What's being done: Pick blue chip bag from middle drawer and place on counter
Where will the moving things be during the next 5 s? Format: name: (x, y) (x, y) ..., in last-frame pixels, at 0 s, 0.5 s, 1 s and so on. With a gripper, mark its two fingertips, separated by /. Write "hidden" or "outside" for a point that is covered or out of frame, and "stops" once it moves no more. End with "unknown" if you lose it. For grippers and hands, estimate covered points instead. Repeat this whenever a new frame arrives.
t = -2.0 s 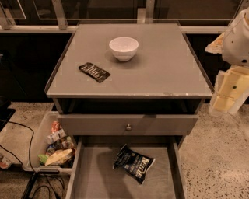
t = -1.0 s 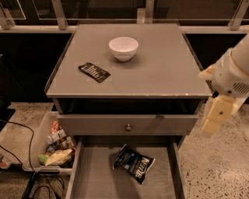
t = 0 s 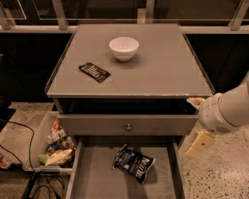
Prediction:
robot gripper: (187, 100)/(188, 156) (186, 100)/(186, 157) (179, 106)/(175, 162) (172, 121)/(166, 173) (167, 133)/(158, 178) (162, 137)/(152, 179) (154, 143)/(144, 183) (149, 148)/(138, 185) (143, 153)/(131, 188) (141, 156)/(131, 183) (138, 158)/(131, 178)

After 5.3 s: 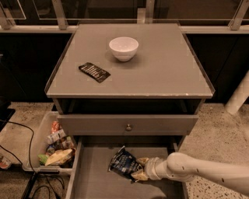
blue chip bag: (128, 165) (128, 165) (128, 165) (134, 162) (140, 159) (141, 162) (146, 160) (156, 147) (166, 134) (173, 122) (173, 113)
robot gripper: (137, 160)/(131, 175) (136, 161)/(131, 173) (137, 162)/(132, 173) (142, 160)/(139, 169) (148, 158)/(145, 166) (150, 160)/(147, 168) (156, 160)/(153, 169) (167, 147)/(164, 157) (179, 134)/(176, 146) (187, 122)/(184, 135) (186, 113)/(184, 126)

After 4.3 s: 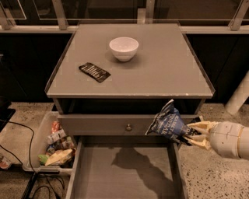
blue chip bag: (173, 125) (173, 116) (172, 107) (174, 78) (174, 58) (167, 55) (159, 53) (154, 54) (153, 56) (153, 57) (154, 61)
robot gripper: (187, 125)/(184, 138) (187, 116)/(184, 129) (186, 107)/(184, 120) (189, 77)/(186, 91) (189, 56)/(186, 70) (181, 54)/(177, 67) (172, 52)/(169, 64) (165, 52)/(162, 63) (165, 54)/(162, 64) (164, 53)/(161, 66) (164, 49)/(158, 72)

